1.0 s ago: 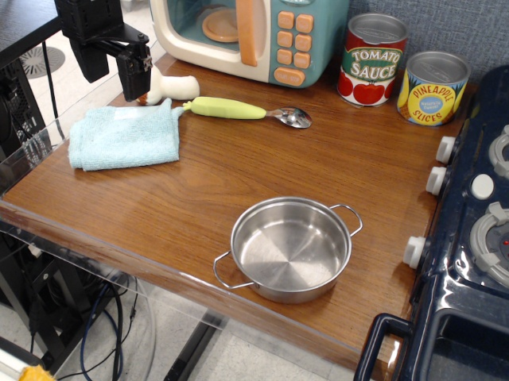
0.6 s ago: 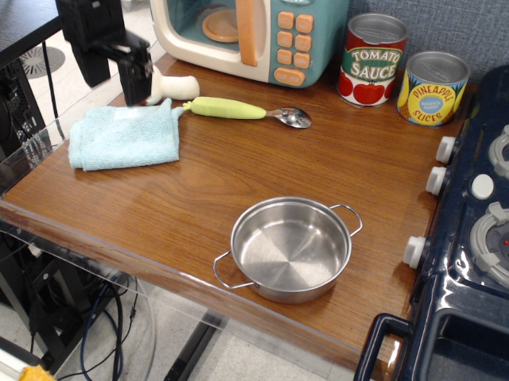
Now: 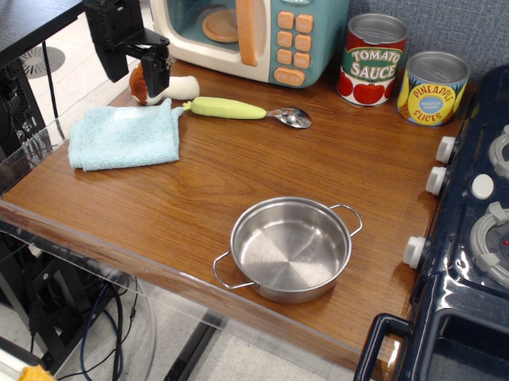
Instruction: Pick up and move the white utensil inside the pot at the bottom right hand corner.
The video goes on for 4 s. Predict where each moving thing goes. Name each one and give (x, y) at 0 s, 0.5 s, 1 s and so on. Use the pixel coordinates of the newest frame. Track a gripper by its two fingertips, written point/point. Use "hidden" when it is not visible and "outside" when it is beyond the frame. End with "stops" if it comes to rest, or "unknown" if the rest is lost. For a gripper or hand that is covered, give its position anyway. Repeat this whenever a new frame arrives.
white toy mushroom with brown cap: (161, 86) (161, 86) (161, 86) (160, 86) (176, 98) (197, 113) (224, 160) (261, 236) (269, 259)
black robot gripper: (118, 79)/(158, 93) (125, 72)/(162, 85) (129, 78)/(159, 88) (134, 83)/(156, 91) (148, 94)/(169, 102) (165, 106)/(186, 116) (189, 145)/(212, 160) (232, 216)/(250, 235) (241, 244)/(257, 266)

